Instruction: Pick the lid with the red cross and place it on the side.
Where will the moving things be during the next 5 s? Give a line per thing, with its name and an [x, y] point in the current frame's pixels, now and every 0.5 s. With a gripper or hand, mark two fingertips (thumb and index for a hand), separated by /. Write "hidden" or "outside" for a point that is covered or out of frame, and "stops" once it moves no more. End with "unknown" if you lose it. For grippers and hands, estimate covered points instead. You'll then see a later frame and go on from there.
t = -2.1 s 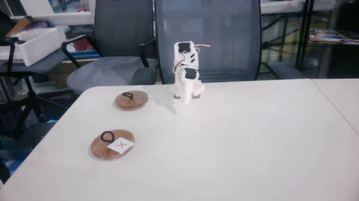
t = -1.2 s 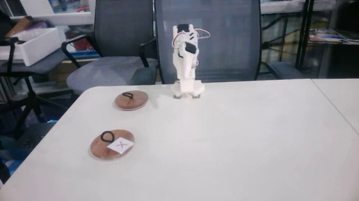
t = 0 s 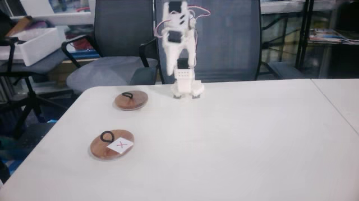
white robot gripper: [169, 74]/[169, 75] [141, 82]/[142, 82] [113, 89]/[114, 90] [103, 96]/[103, 96] [109, 100]/[109, 101] [125, 103]/[126, 104] [136, 108]/[136, 110] [131, 114]/[132, 115] [119, 112]/[120, 114] [116, 117]/[118, 122] [116, 123]/[118, 129]

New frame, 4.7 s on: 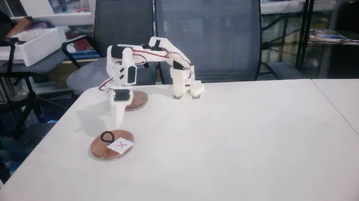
white robot gripper: [117, 121]/[119, 126] [116, 124]/[118, 130] [114, 126]/[116, 132] [109, 125]/[111, 133] [107, 125]/[109, 133] [112, 129]/[116, 137] [117, 131]/[121, 139] [117, 131]/[122, 139] [115, 131]/[121, 139] [113, 131]/[119, 139] [110, 133]/[116, 140]

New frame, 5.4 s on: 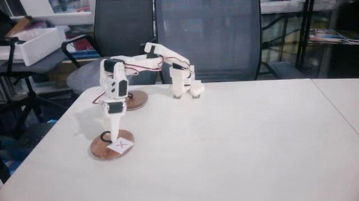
white robot gripper: [108, 134]/[113, 142] [108, 134]/[112, 140] [109, 135]/[113, 140] [110, 135]/[114, 140] [108, 136]/[113, 141] [105, 137]/[109, 143] [104, 137]/[108, 143] [104, 137]/[108, 142] [104, 137]/[106, 140] [105, 135]/[107, 137] [108, 132]/[110, 134]

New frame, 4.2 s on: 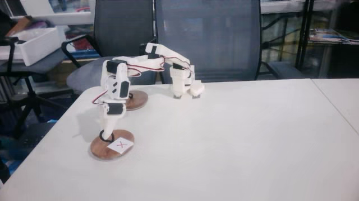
wooden lid with red cross: [112, 145] [113, 144] [115, 144] [124, 126] [145, 80] [229, 89] [255, 84] [275, 102] [281, 118] [282, 126] [281, 126]
white robot gripper: [104, 137]/[105, 139] [106, 134]/[108, 136] [109, 130]/[111, 133] [118, 108]/[120, 111] [137, 59]/[139, 62] [222, 69]/[225, 70] [256, 66]/[260, 68] [275, 84]/[280, 84] [282, 99]/[288, 99] [282, 109]/[287, 111] [280, 117]/[285, 119]

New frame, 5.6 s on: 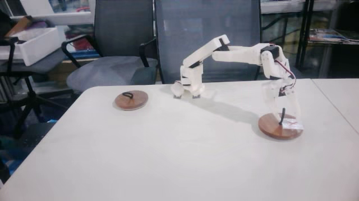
white robot gripper: [279, 121]/[299, 118] [273, 117]/[293, 116] [267, 114]/[286, 114] [261, 111]/[280, 112] [258, 81]/[275, 79] [221, 64]/[231, 62] [185, 72]/[189, 73] [180, 95]/[182, 96] [182, 102]/[183, 103] stops
human hand: outside outside outside outside outside outside outside outside outside [15, 119]/[20, 128] [21, 125]/[27, 135]

